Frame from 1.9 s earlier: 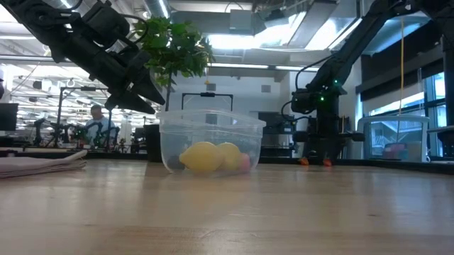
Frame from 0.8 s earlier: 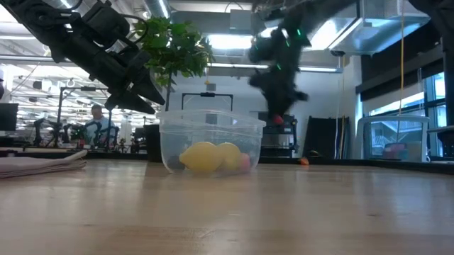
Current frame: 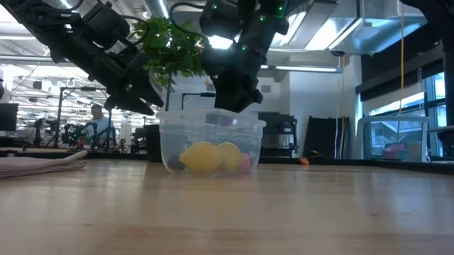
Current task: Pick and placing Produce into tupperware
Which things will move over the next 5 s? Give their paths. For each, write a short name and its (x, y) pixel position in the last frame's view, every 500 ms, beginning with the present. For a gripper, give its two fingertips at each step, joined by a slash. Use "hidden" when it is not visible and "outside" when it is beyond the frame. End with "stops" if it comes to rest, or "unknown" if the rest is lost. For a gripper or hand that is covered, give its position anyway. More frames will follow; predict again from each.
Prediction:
robot's right gripper: (217, 122)/(221, 124) (218, 128)/(224, 131) (216, 127)/(225, 132) (211, 124)/(224, 131) (203, 67)/(218, 94) (247, 61)/(262, 73) (278, 89)/(297, 93) (277, 124)/(296, 125) (293, 143)/(312, 140) (302, 154)/(321, 150) (304, 166)/(322, 162)

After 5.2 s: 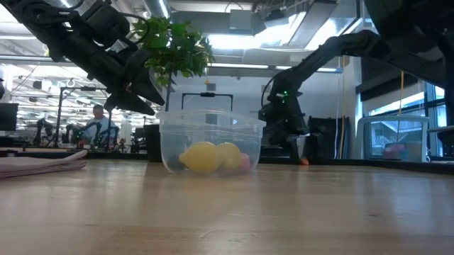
orange-red strawberry: (304, 161) (304, 161) (304, 161) (304, 161) (304, 161) (304, 161) (306, 161) (308, 161) (285, 147) (256, 129) (226, 111)
robot's right gripper: (298, 165)/(316, 161) (290, 144)/(308, 142) (293, 139)/(312, 142) (291, 143)/(311, 147) (294, 156)/(314, 159) (294, 164)/(314, 165) (298, 165)/(313, 166) (301, 165)/(310, 166) (297, 161)/(303, 162) (247, 112)/(251, 116) (221, 106)/(223, 110)

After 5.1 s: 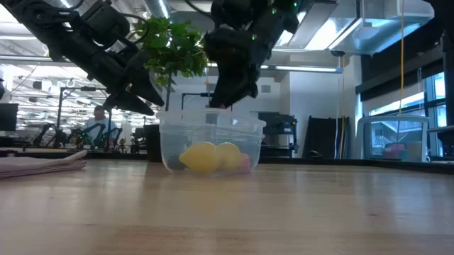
robot's left gripper: (154, 114)/(163, 106) (154, 114)/(163, 106) (154, 114)/(163, 106) (160, 72)/(165, 60) (118, 41)/(121, 29) (114, 57)/(119, 46) (122, 84)/(128, 73) stops
robot's right gripper: (214, 107)/(217, 111) (210, 120)/(214, 125) (213, 107)/(217, 121) (236, 14)/(239, 30) (304, 19)/(304, 33) (345, 24)/(343, 39) (356, 29)/(352, 45) (348, 53)/(345, 69) (347, 72)/(344, 85) (348, 70)/(345, 86) (353, 66)/(346, 83)

